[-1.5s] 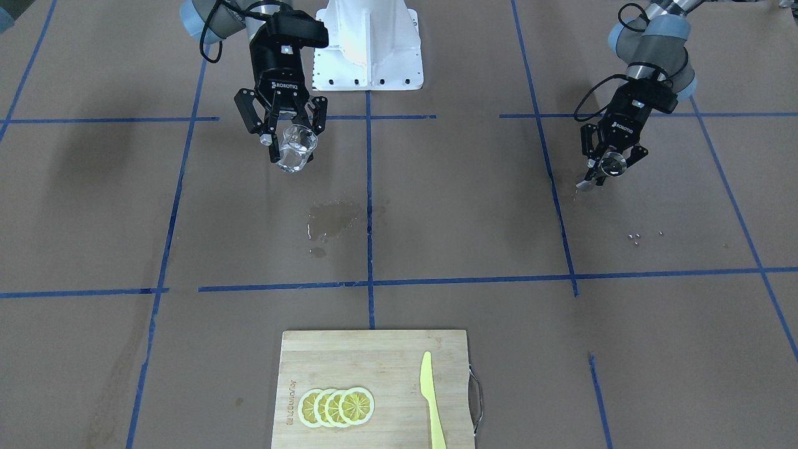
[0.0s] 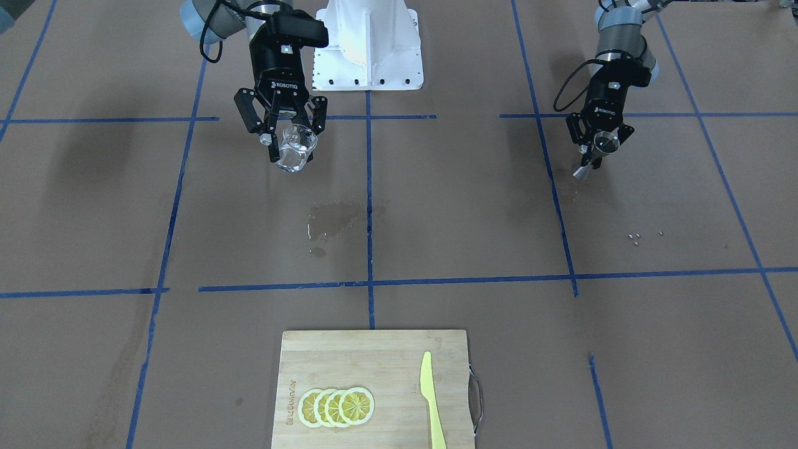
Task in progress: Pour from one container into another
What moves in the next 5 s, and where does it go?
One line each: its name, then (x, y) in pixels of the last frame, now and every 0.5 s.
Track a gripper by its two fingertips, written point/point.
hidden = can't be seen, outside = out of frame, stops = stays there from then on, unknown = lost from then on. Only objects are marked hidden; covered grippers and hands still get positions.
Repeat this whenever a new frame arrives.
steel jigger: (595, 156) (588, 158) (581, 160) (576, 161) stops
robot's left gripper: (595, 169)/(585, 166) (582, 168)/(573, 166) (578, 172)/(569, 169) stops

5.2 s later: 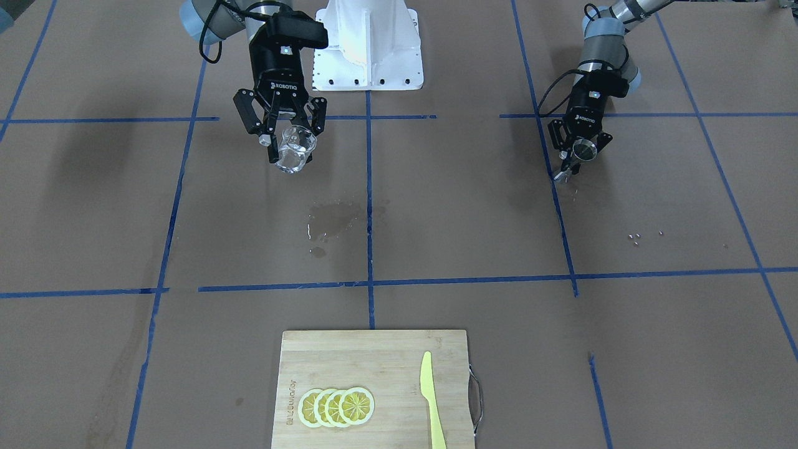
robot's left gripper: (572, 174)/(564, 171) (572, 174)/(563, 171) (573, 175)/(563, 172) (575, 175)/(562, 171) (586, 172)/(558, 163) (591, 166)/(552, 153) (589, 159)/(549, 144) (592, 156)/(552, 140) (599, 158)/(559, 141) (611, 165)/(569, 146) (642, 179)/(598, 154)

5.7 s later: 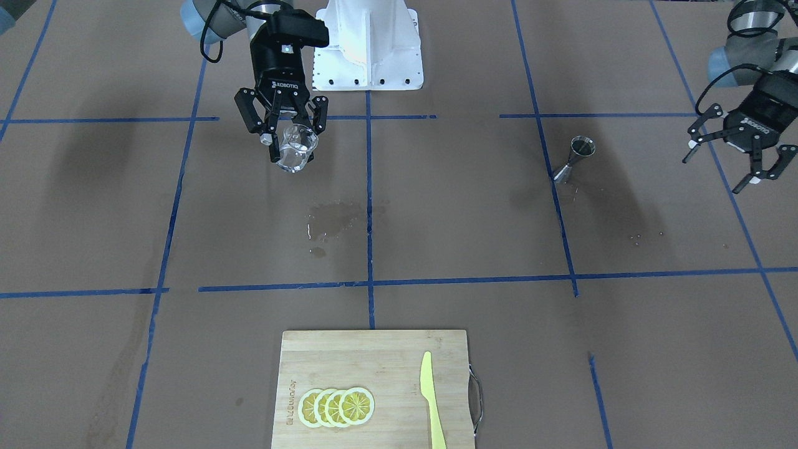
clear glass cup: (297, 148) (297, 148) (297, 148) (297, 148) (277, 150) (256, 151) (217, 161) (179, 172) (170, 181) (168, 191) (167, 197)
robot's left gripper: (728, 192)/(682, 165) outside/(762, 171) outside outside outside outside stops
robot's right gripper: (304, 160)/(275, 159) (304, 160)/(275, 159) (304, 160)/(274, 160) (304, 160)/(274, 159) (304, 159)/(274, 159) (270, 162)/(239, 164) (231, 170)/(199, 172) (194, 182)/(164, 184) (179, 199)/(151, 200) (176, 210)/(151, 210) (181, 209)/(157, 209)

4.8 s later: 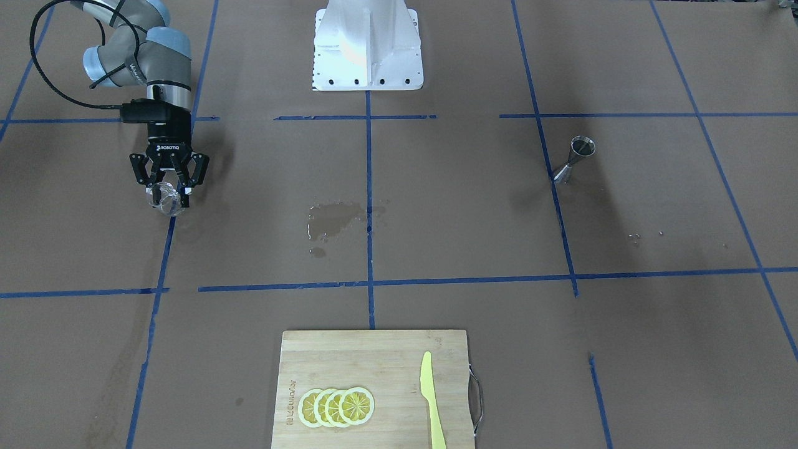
robot's right gripper: (180, 210)/(156, 210) (181, 208)/(157, 208) (179, 207)/(155, 207) (178, 209)/(155, 209) (190, 204)/(147, 203) (190, 199)/(145, 200) (174, 188)/(125, 188) (155, 203)/(103, 204) (82, 221)/(24, 224) outside outside

